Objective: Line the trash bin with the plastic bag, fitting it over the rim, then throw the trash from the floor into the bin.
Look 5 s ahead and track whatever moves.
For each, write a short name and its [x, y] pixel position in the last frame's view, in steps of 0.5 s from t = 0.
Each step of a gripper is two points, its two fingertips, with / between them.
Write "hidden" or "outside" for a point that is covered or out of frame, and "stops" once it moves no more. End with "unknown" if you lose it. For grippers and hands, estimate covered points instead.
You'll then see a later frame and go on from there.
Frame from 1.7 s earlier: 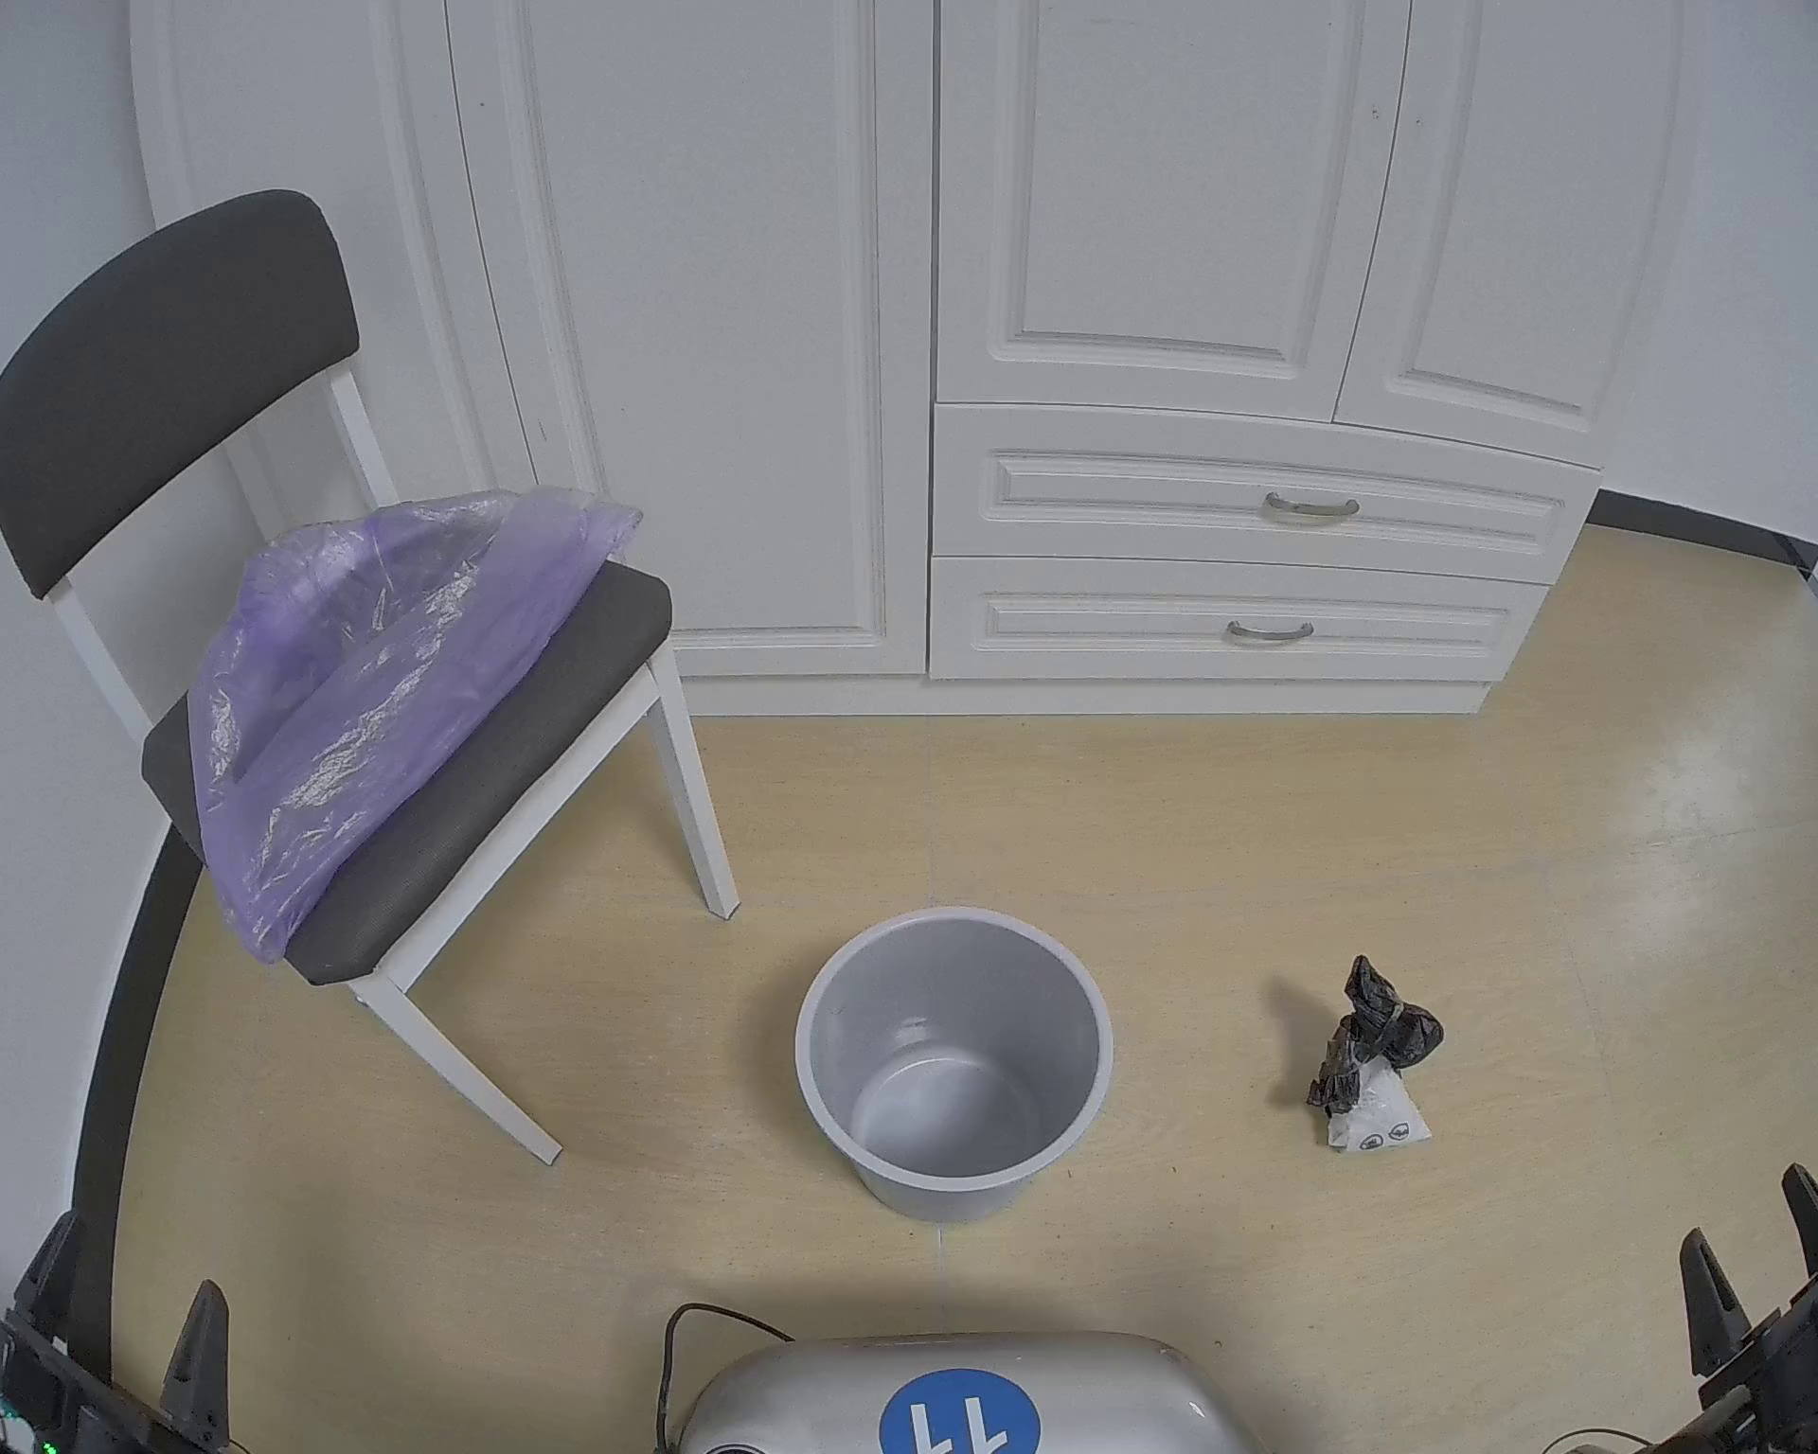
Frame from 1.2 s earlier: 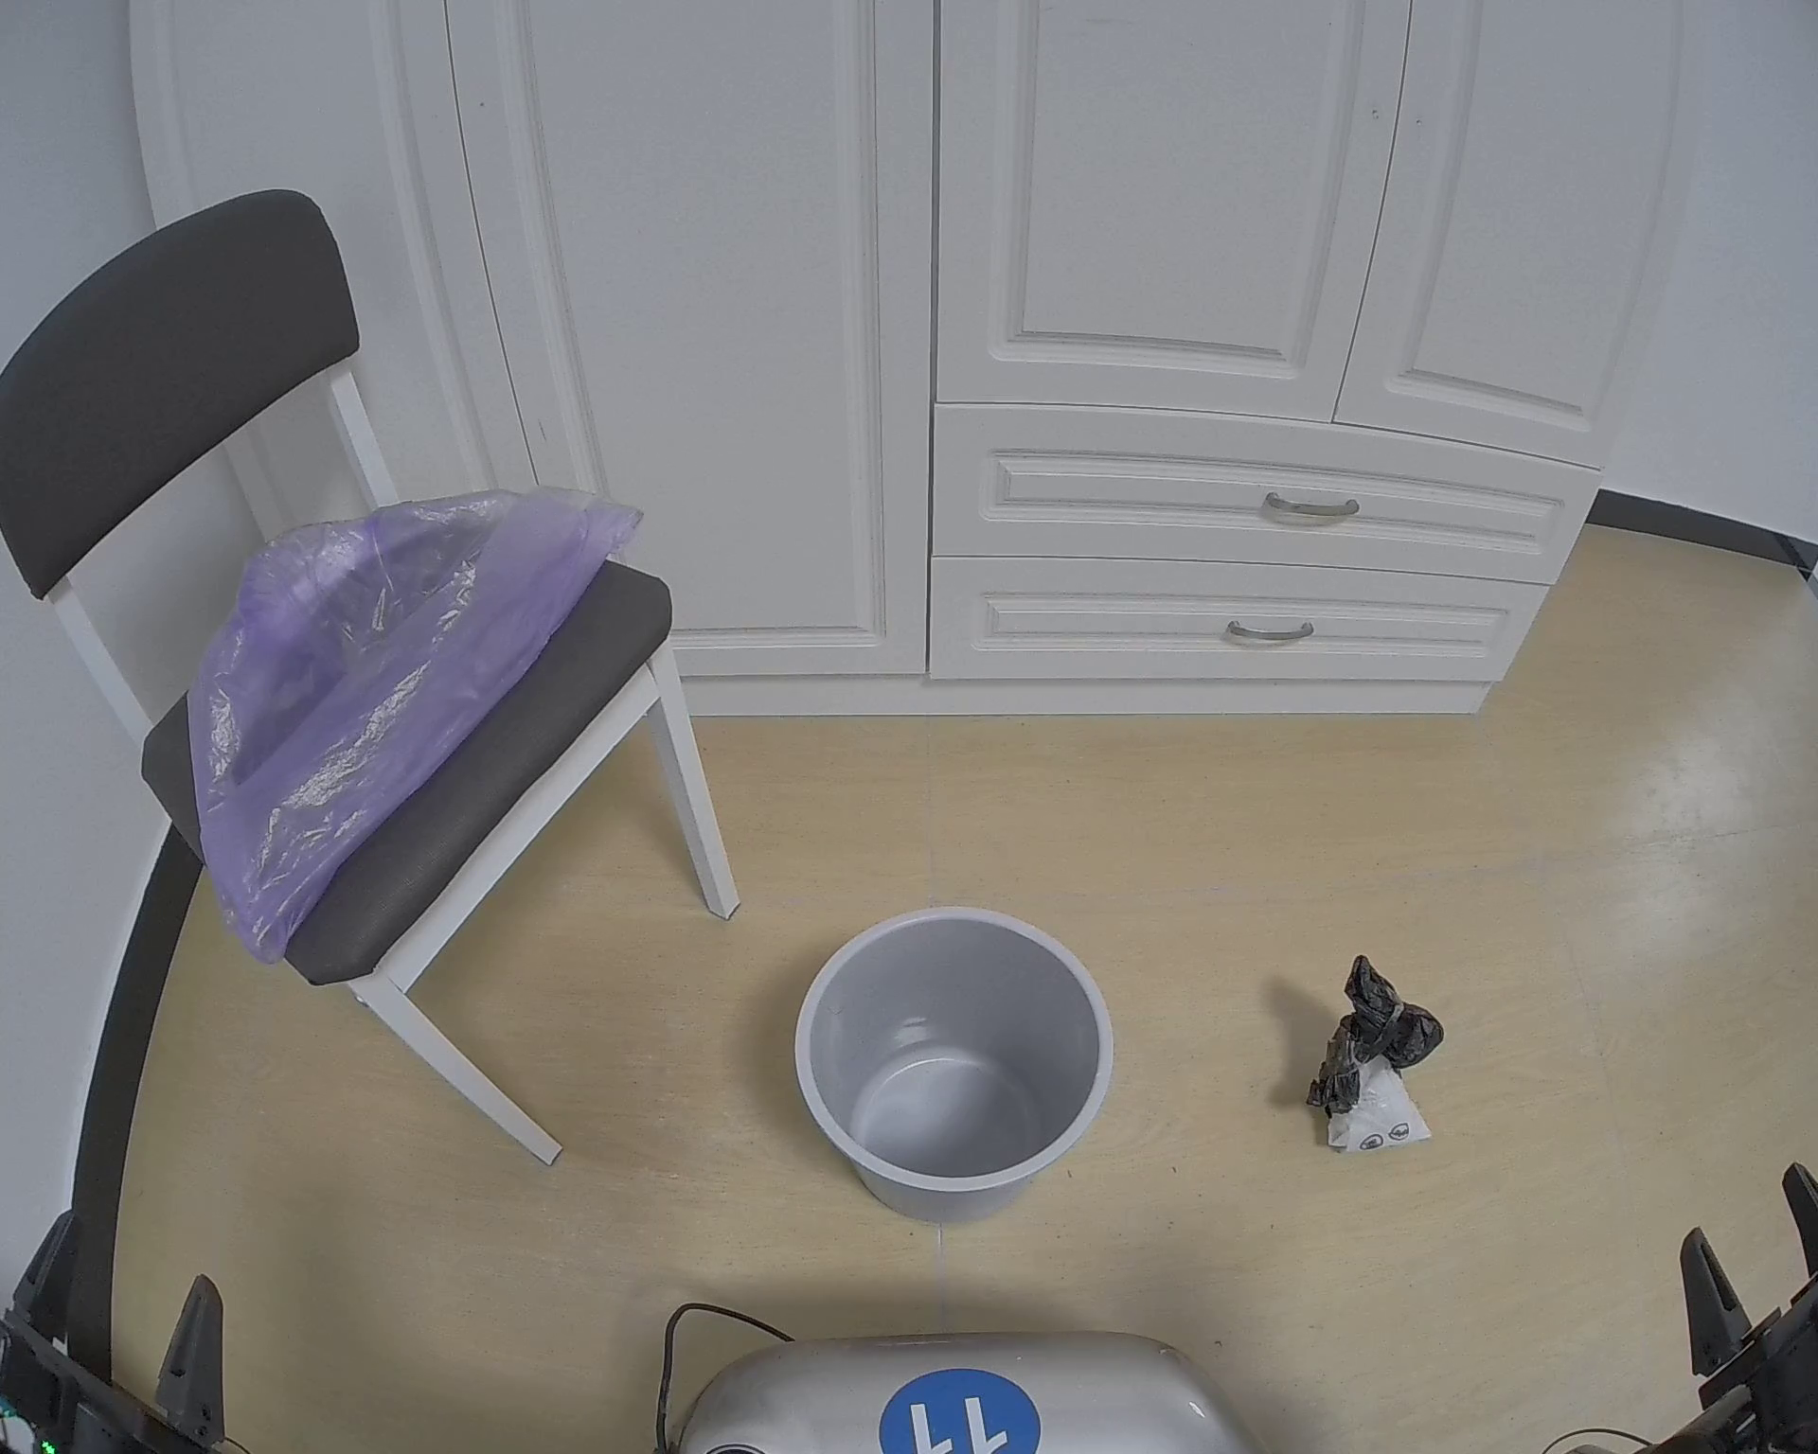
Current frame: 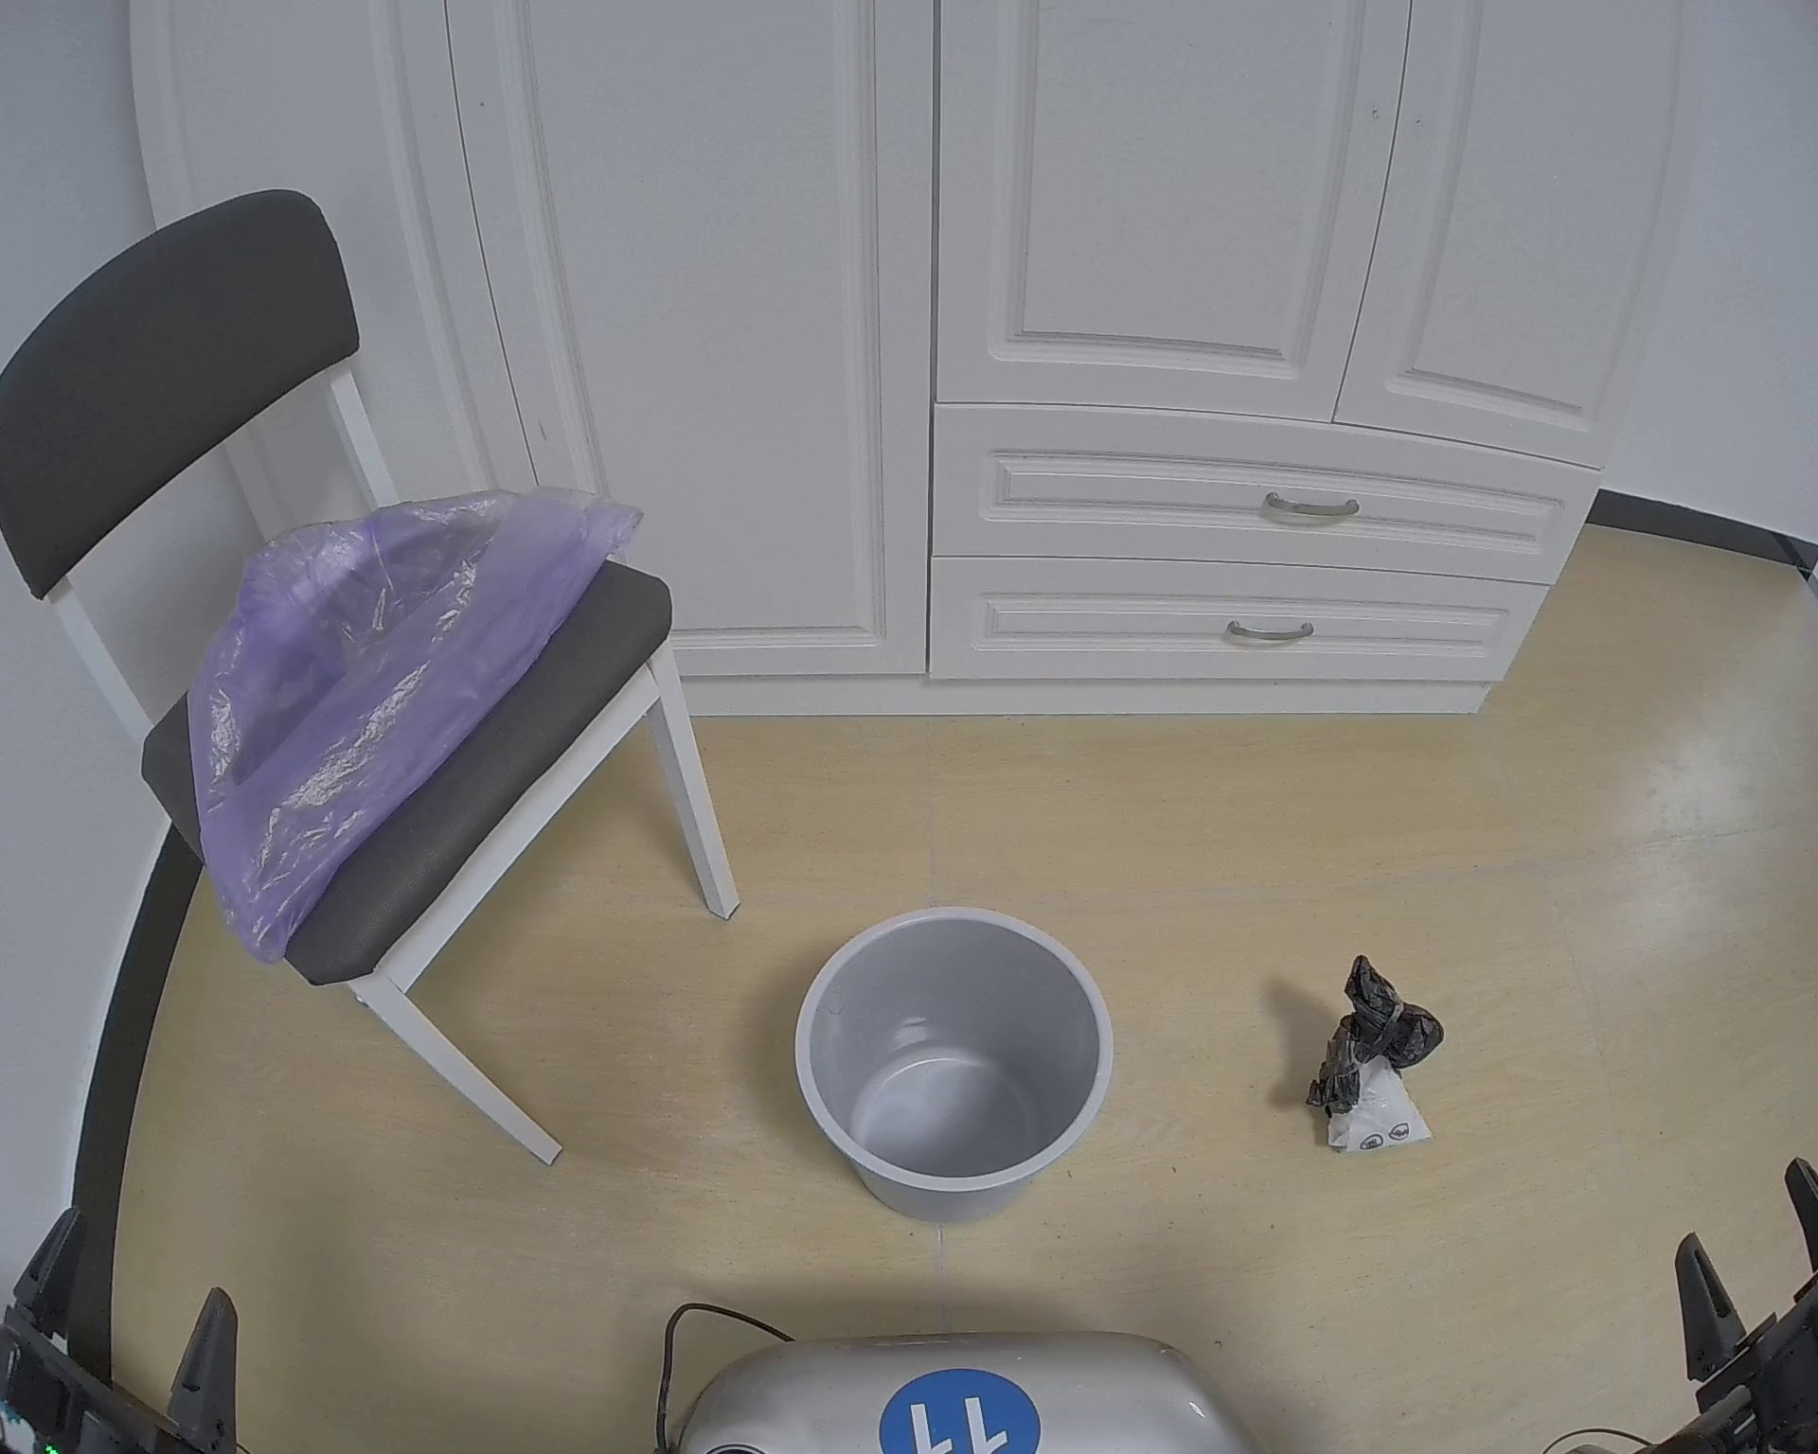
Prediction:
robot's left gripper: [83, 1219]/[220, 1296] [78, 1214]/[212, 1289] outside/[34, 1121] [49, 901]/[191, 954] [200, 845]/[344, 918] [202, 846]/[333, 918] [124, 814]/[245, 875] [85, 752]/[211, 798] [158, 798]/[289, 850] [174, 828]/[302, 886] [168, 806]/[295, 857]
robot's right gripper: [1686, 1243]/[1788, 1172] [1706, 1251]/[1800, 1167] [1731, 1181]/[1816, 1100] [1701, 935]/[1789, 906] [1617, 891]/[1713, 881] [1598, 898]/[1696, 887] stops

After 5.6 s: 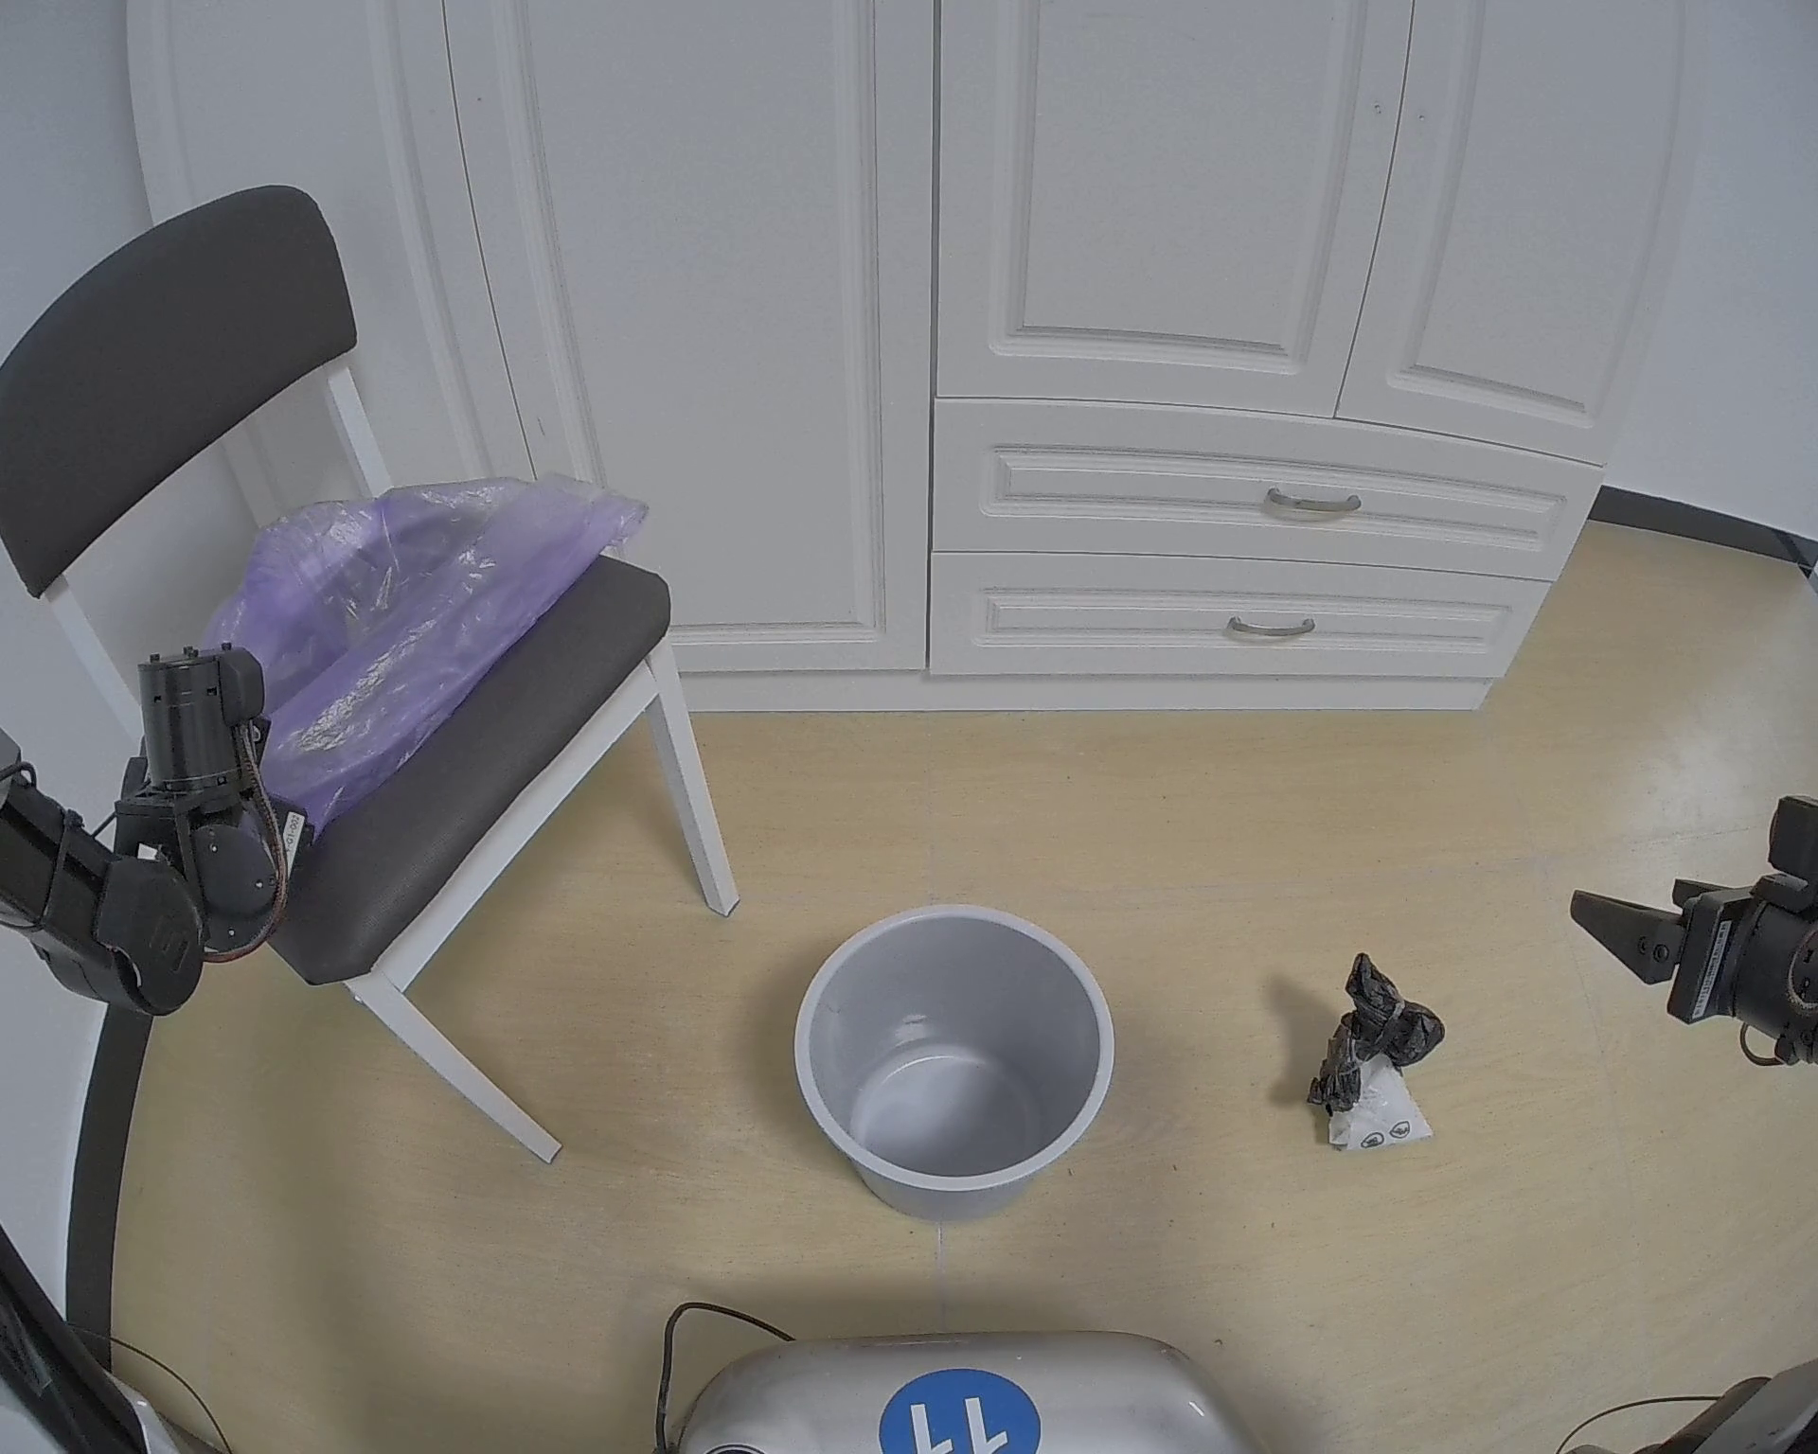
purple plastic bag: [392, 639] [389, 633] [423, 624] [501, 619] [679, 603] [855, 594] [898, 625] [875, 650] [856, 674] [832, 689] [793, 679]
robot's left gripper: [153, 771]/[273, 815] [166, 768]/[265, 793] [244, 786]/[251, 787] [420, 651]/[429, 650] [570, 536]/[579, 533] [606, 383]/[615, 376] [673, 410]/[683, 403] [704, 401]/[715, 394] [686, 432]/[696, 427] [622, 365]/[631, 357] [544, 295]/[550, 284]
robot's right gripper: [1578, 905]/[1675, 894] [1585, 908]/[1681, 894] [1592, 919]/[1689, 901] [1574, 938]/[1673, 896] [1520, 875]/[1620, 829] [1420, 831]/[1545, 806] [1397, 777]/[1525, 786] [1265, 811]/[1401, 827] [1278, 811]/[1403, 836] [1242, 809]/[1367, 837] [1232, 815]/[1340, 852]

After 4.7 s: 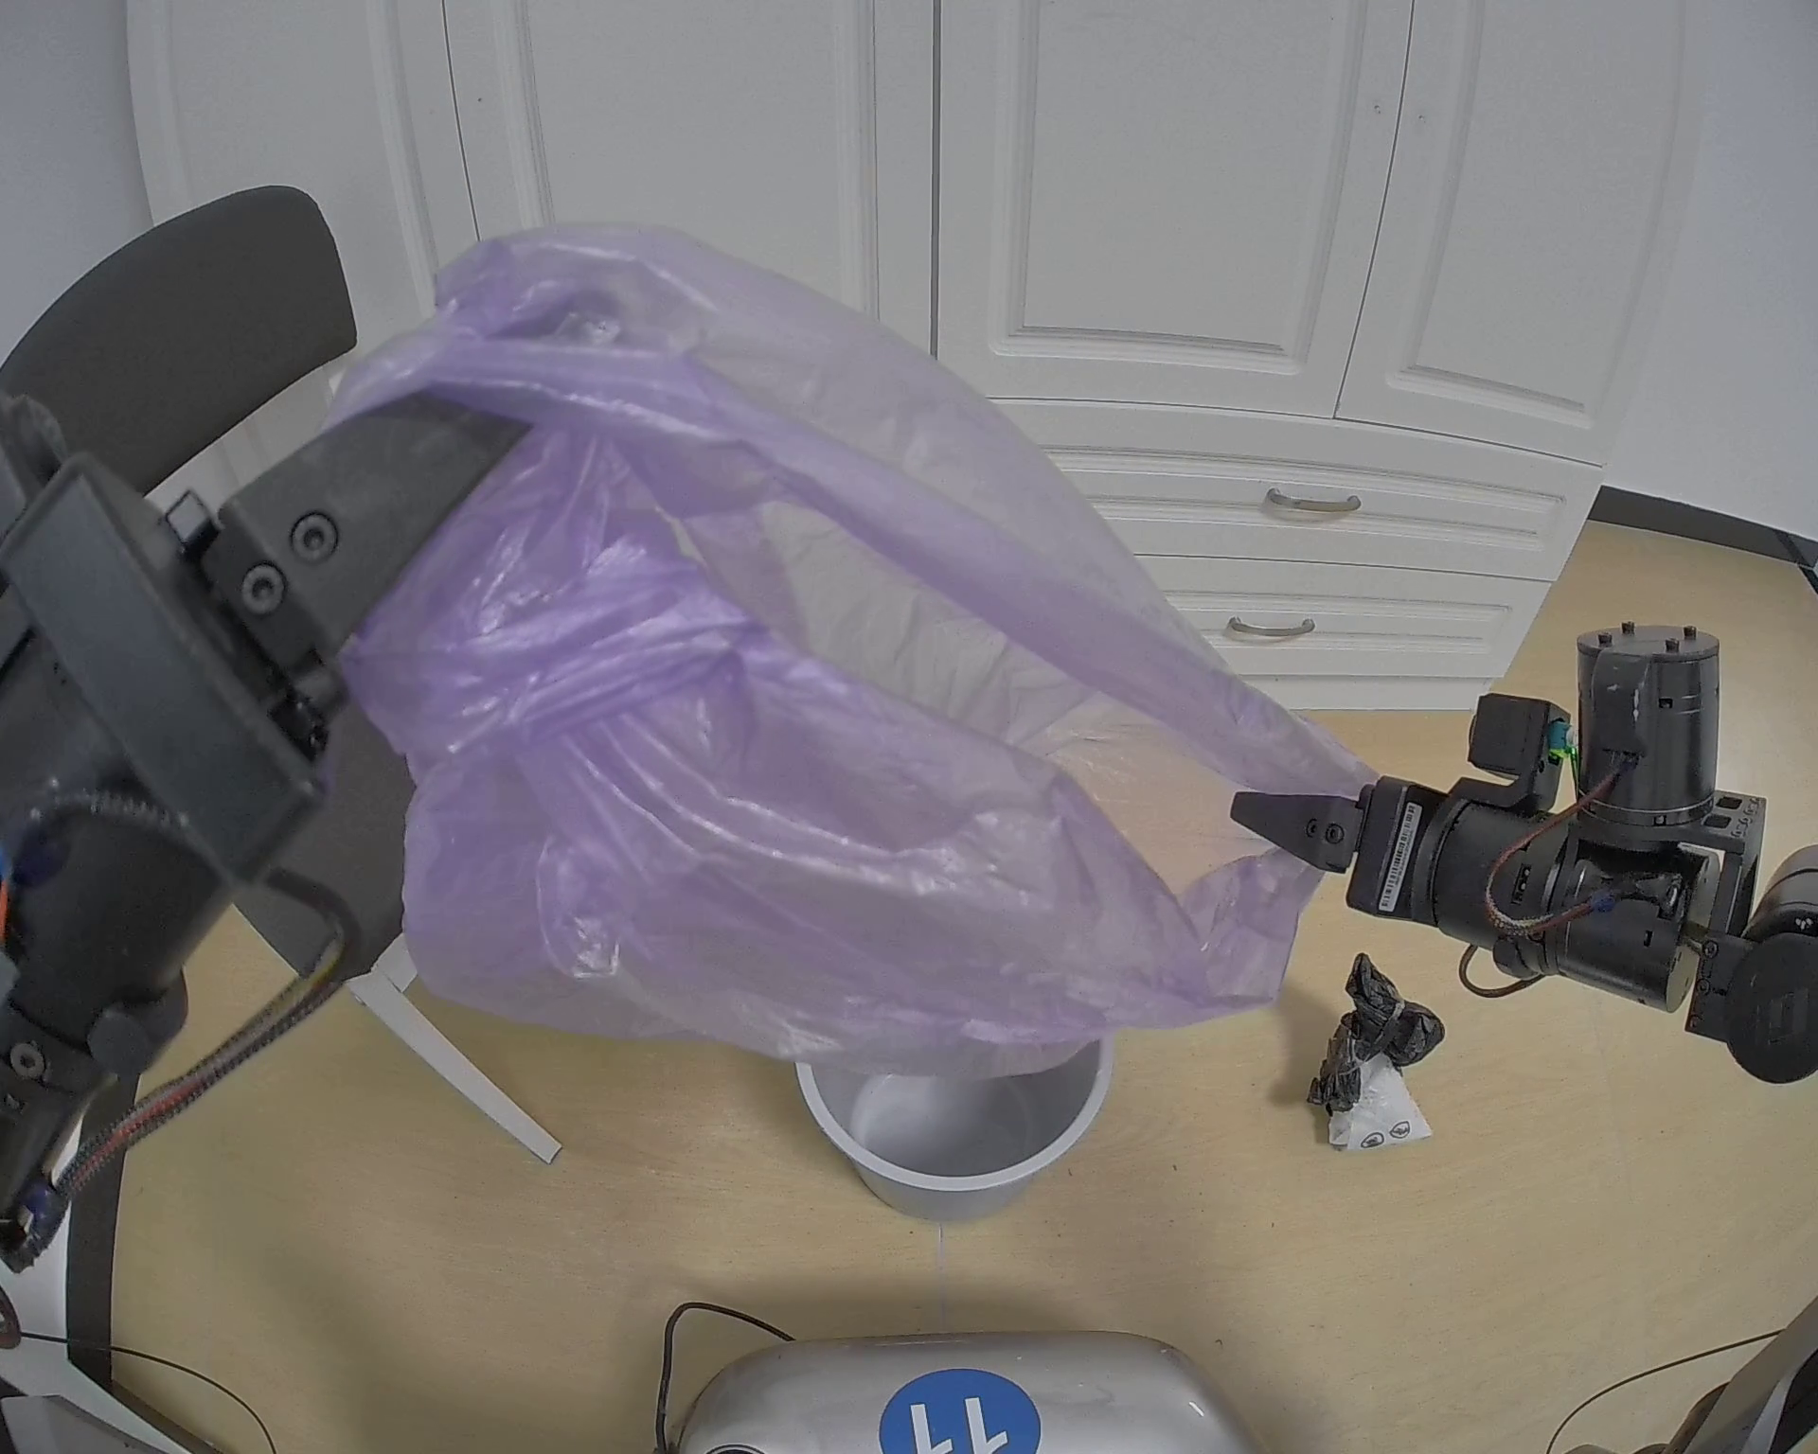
purple plastic bag: [804, 682] [786, 677] [748, 669] [727, 676] [716, 696] [756, 707] [875, 747] [1081, 833] [1095, 904] [1088, 966] [1075, 1003]
robot's left gripper: [580, 320]/[587, 311] [529, 278]/[535, 266] [450, 218]/[451, 204] [413, 212]/[412, 197] [440, 240]/[440, 226] [474, 271]/[476, 258] [630, 412]/[638, 406] [708, 783]/[719, 783] [674, 818]/[685, 819] [657, 817]/[667, 818] [641, 882]/[650, 884]
robot's right gripper: [1241, 809]/[1364, 837] [1242, 810]/[1343, 846] [1258, 829]/[1344, 853] [1272, 806]/[1329, 812] [1237, 859]/[1300, 861] [1277, 824]/[1282, 825] [1326, 771]/[1330, 774] [1439, 553]/[1444, 561] [1489, 781]/[1495, 781] [1544, 970]/[1550, 965] [1519, 1008]/[1525, 1003]

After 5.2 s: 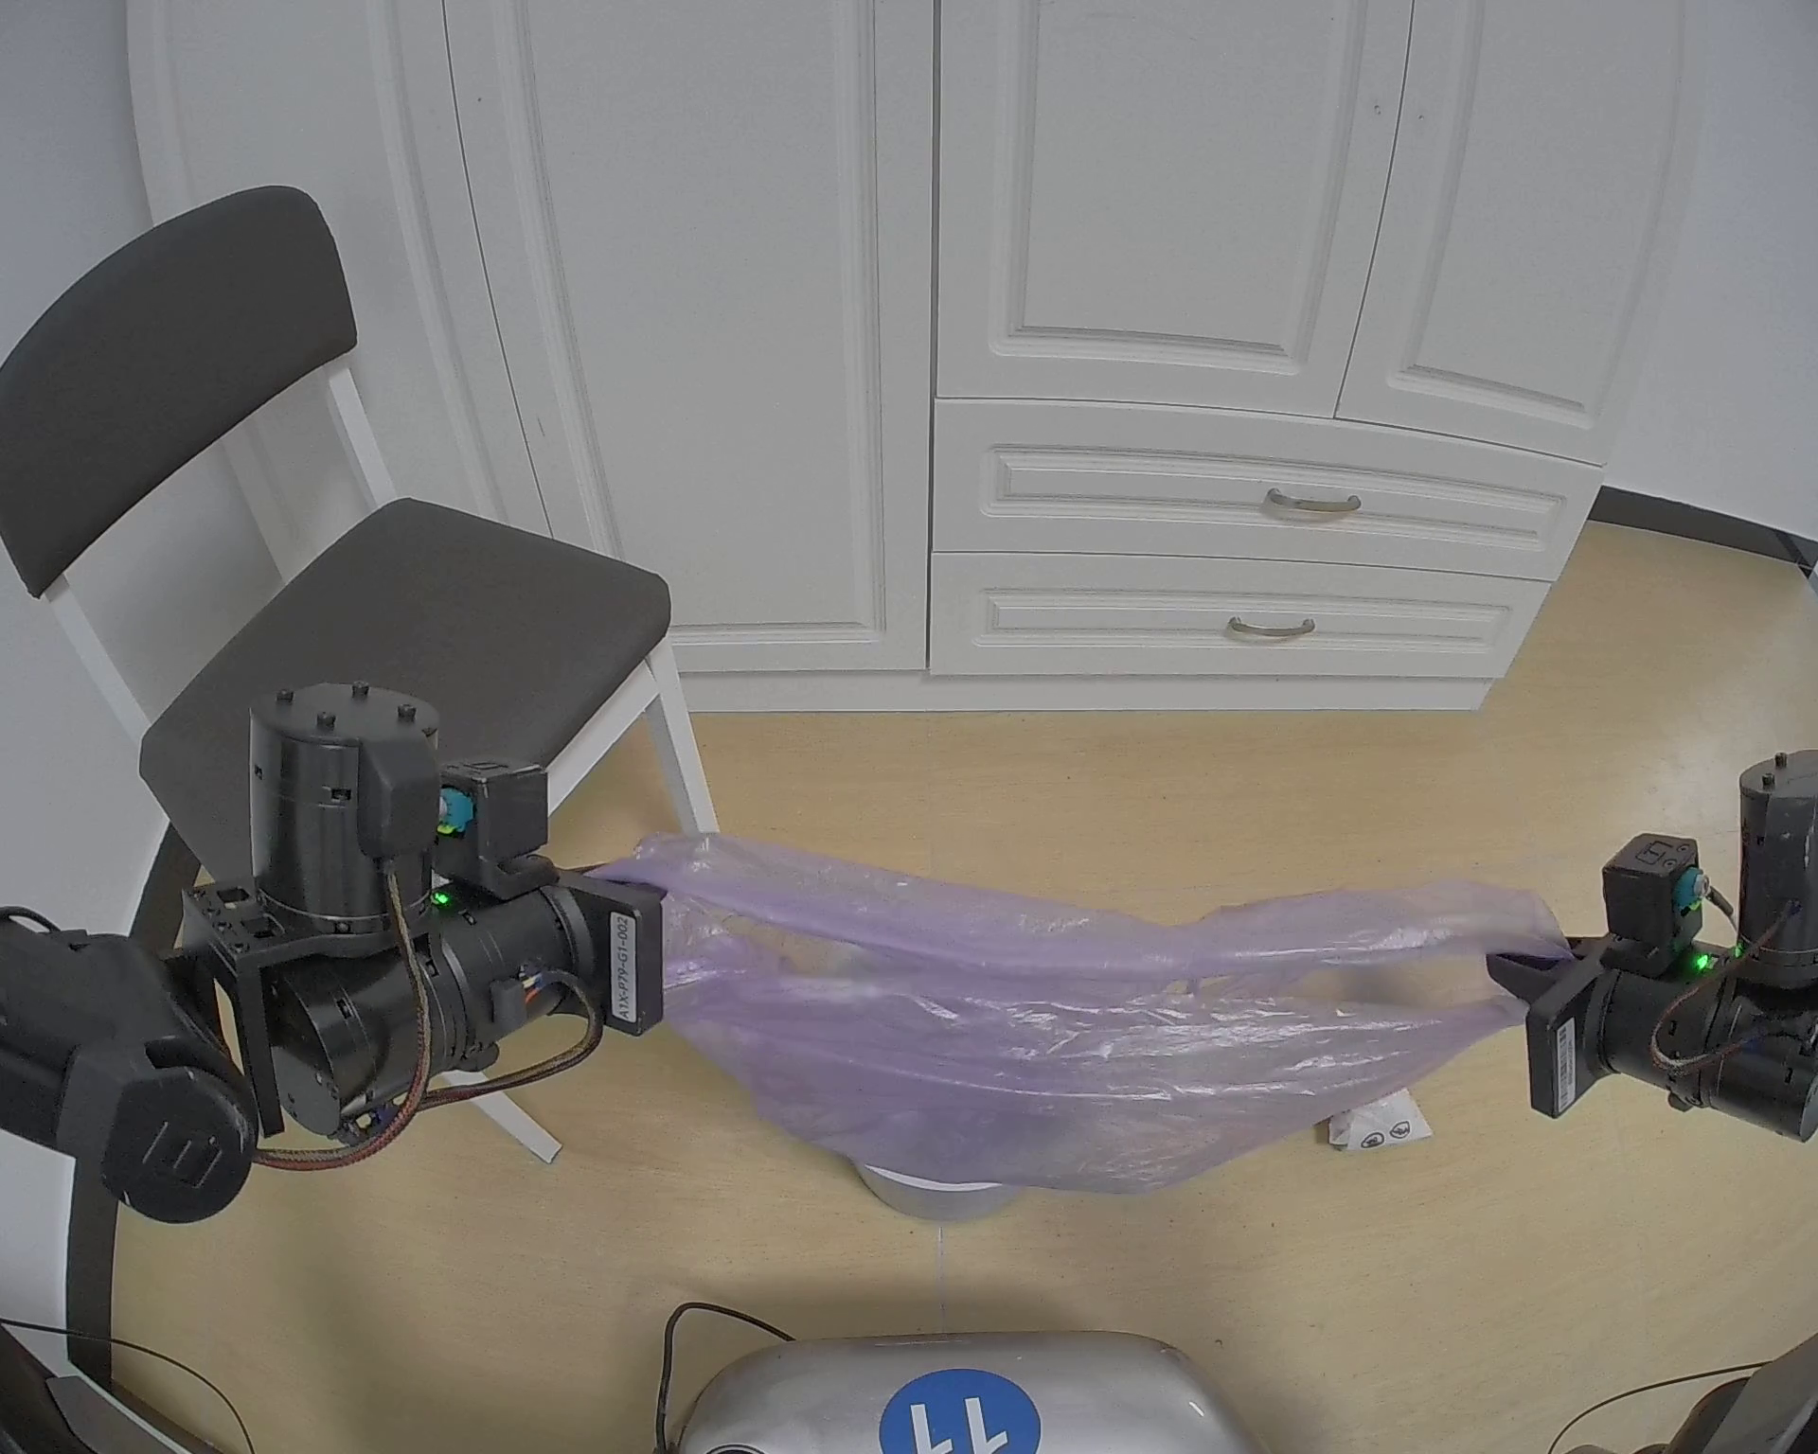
purple plastic bag: [1068, 1011] [1045, 1012] [1021, 1013] [999, 1016] [979, 1026] [959, 1035] [971, 1038] [994, 1035] [982, 1033] [977, 1046] [972, 1058]
robot's left gripper: [652, 876]/[662, 878] [780, 817]/[790, 820] [889, 868]/[899, 869] [890, 859]/[899, 860] [874, 875]/[883, 876] [855, 872]/[863, 872] [889, 872]/[896, 871] [898, 887]/[903, 885] [871, 867]/[876, 865] [875, 929]/[879, 928] [833, 933]/[837, 933]
robot's right gripper: [1492, 960]/[1499, 955] [1393, 933]/[1400, 928] [1204, 949]/[1211, 947] [1085, 962]/[1091, 961] [1041, 1001]/[1047, 1001] [1012, 1026]/[1017, 1028] [1120, 1004]/[1125, 1006] [1174, 955]/[1179, 956] [1150, 937]/[1155, 939] [1110, 993]/[1114, 994] [1138, 1009]/[1144, 1011]

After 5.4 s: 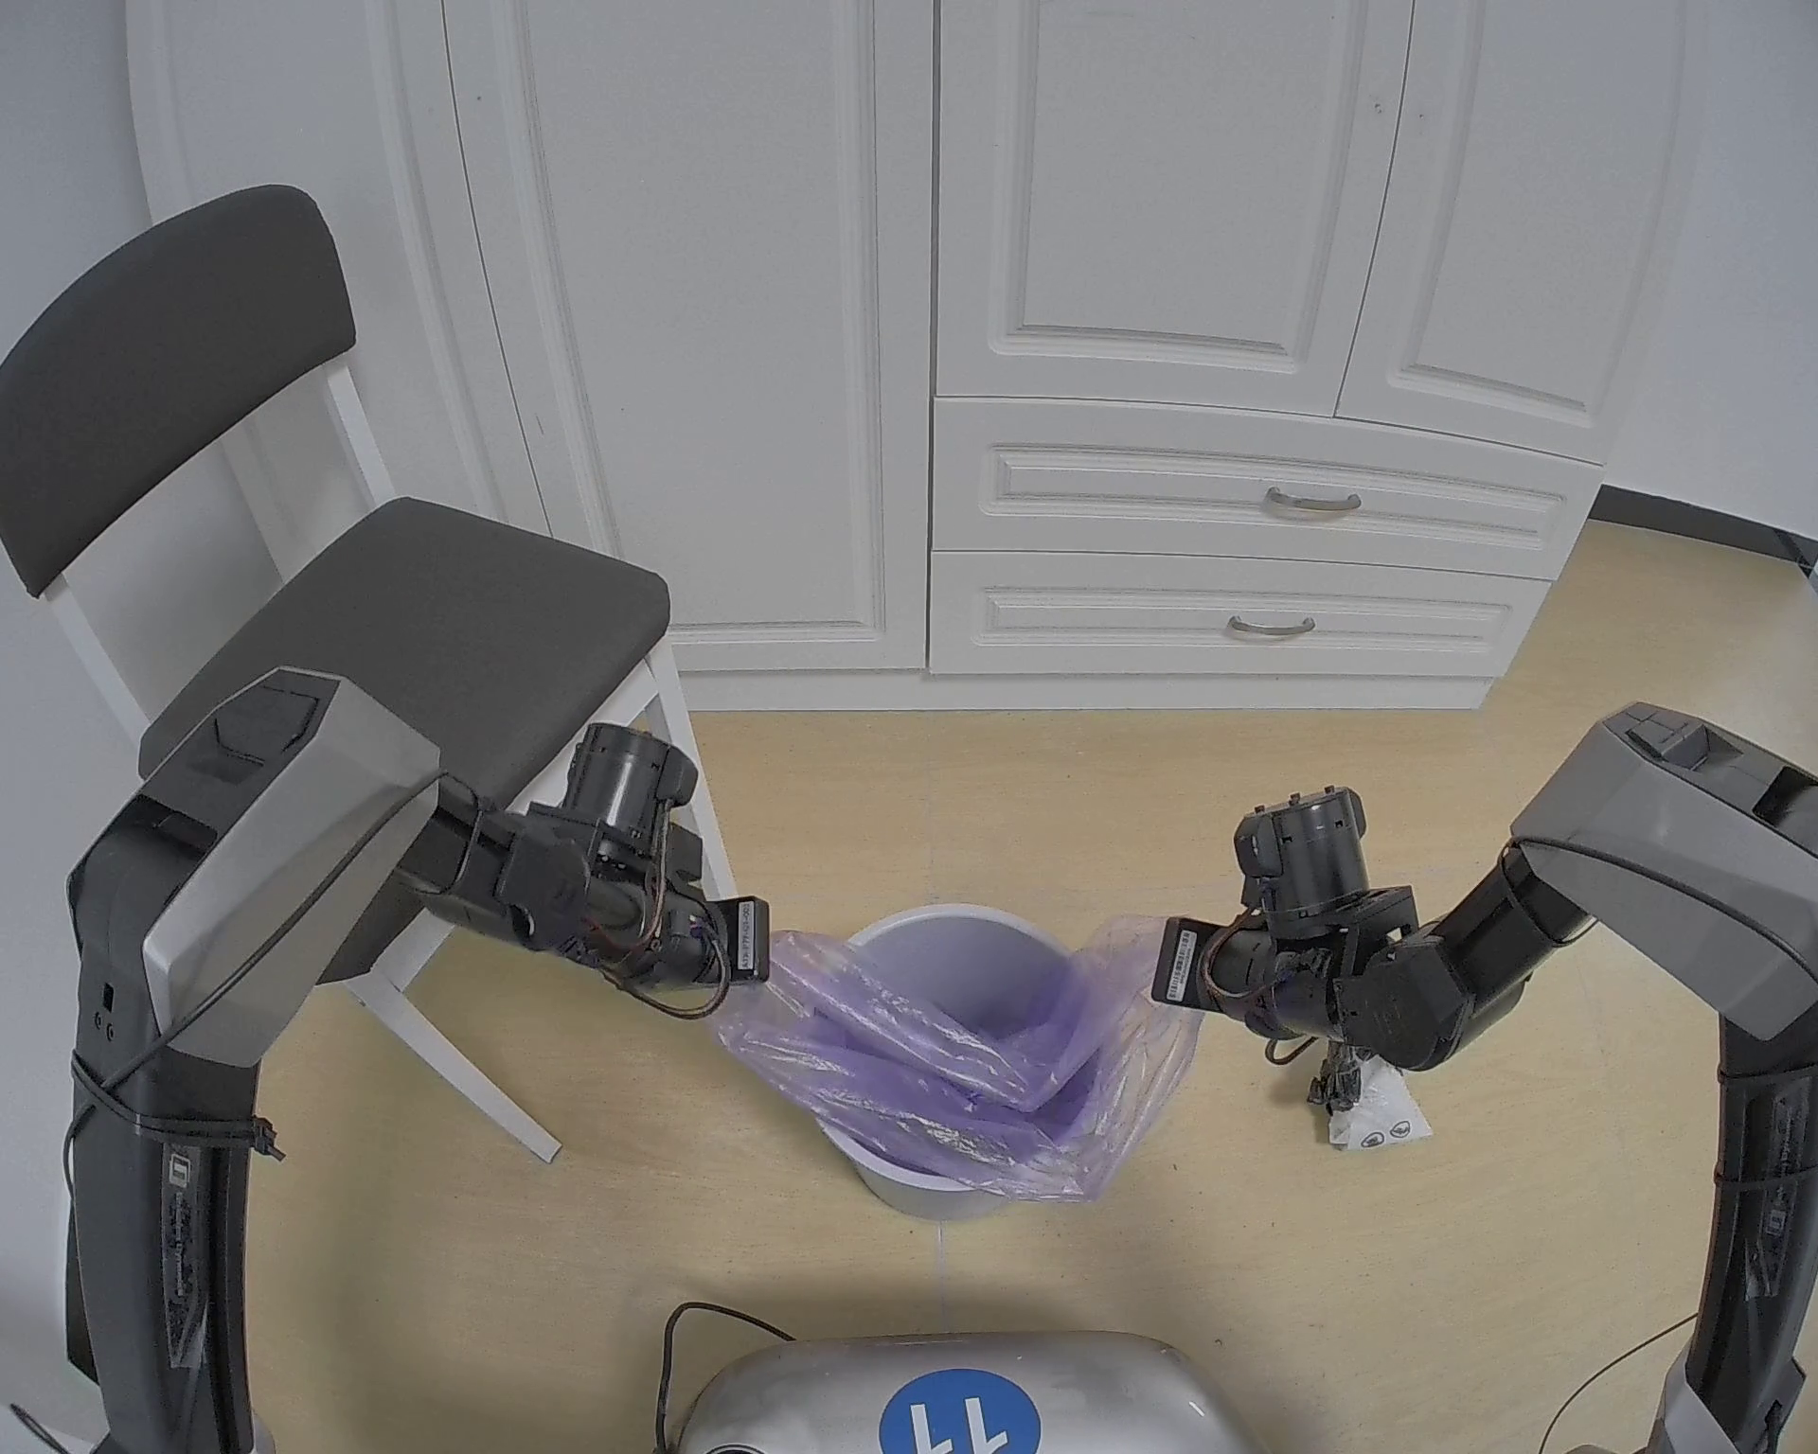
purple plastic bag: [969, 1068] [959, 1073] [958, 1087] [968, 1098] [985, 1111] [983, 1108] [977, 1110] [973, 1115] [968, 1111] stops
robot's left gripper: [758, 969]/[764, 968] [740, 955]/[747, 956] [718, 988]/[724, 989] [724, 987]/[731, 989] [734, 975]/[740, 976] [735, 979]/[741, 980] [733, 984]/[740, 985] [725, 984]/[732, 985] [726, 968]/[733, 969] [741, 931]/[747, 931] [743, 923]/[750, 923]
robot's right gripper: [1174, 967]/[1180, 968] [1232, 1061]/[1238, 1060] [1233, 1131]/[1239, 1128] [1175, 1202]/[1276, 1142] [1221, 1246]/[1276, 1147] [1207, 1181]/[1257, 1083] [1219, 1206]/[1253, 1113] [1288, 1166]/[1289, 1086] [1086, 1067]/[1172, 1000] [973, 1025]/[1087, 927] [953, 1127]/[1043, 1013]

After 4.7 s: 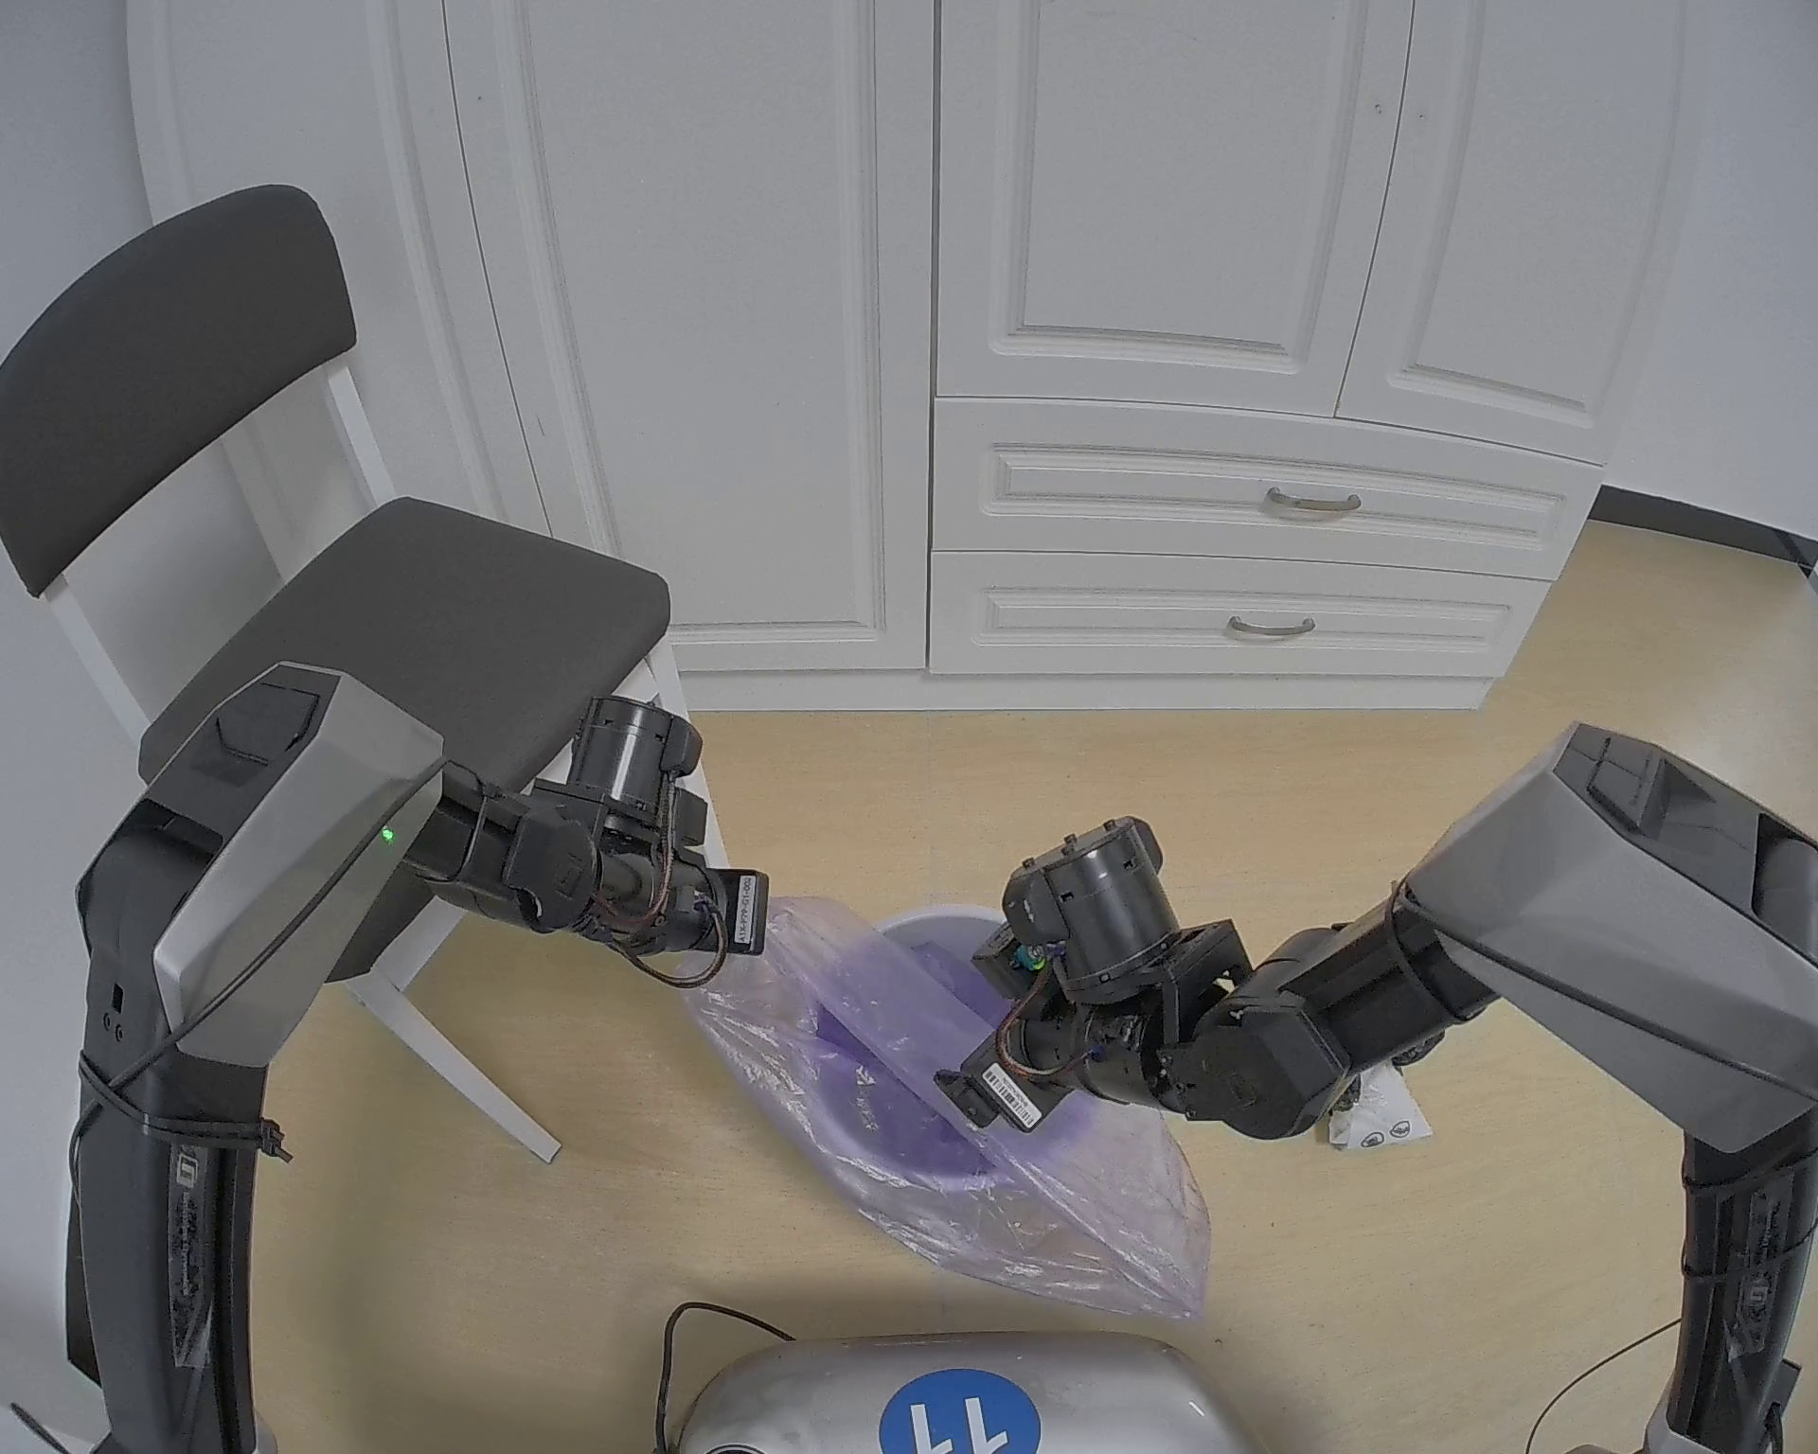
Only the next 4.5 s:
purple plastic bag: [960, 1105] [955, 1103] [952, 1102] [949, 1093] [946, 1082] [946, 1078] [946, 1074] [946, 1071] [956, 1067] [970, 1051]
robot's left gripper: [745, 924]/[752, 925] [746, 925]/[752, 925] [765, 901]/[772, 901] [823, 820]/[830, 818] [859, 804]/[865, 802] [865, 809]/[872, 807] [863, 805]/[869, 803] [855, 791]/[862, 788] [846, 798]/[853, 795] [768, 902]/[774, 902]
robot's right gripper: [949, 1075]/[1054, 969] [978, 1152]/[1055, 1037] [1041, 1179]/[1107, 1071] [1020, 1162]/[1086, 1054] [963, 1096]/[1043, 997] [905, 1084]/[987, 990] [895, 1106]/[975, 1011] [925, 1091]/[1002, 999] [997, 1011]/[1006, 1001] [1056, 925]/[1060, 920]

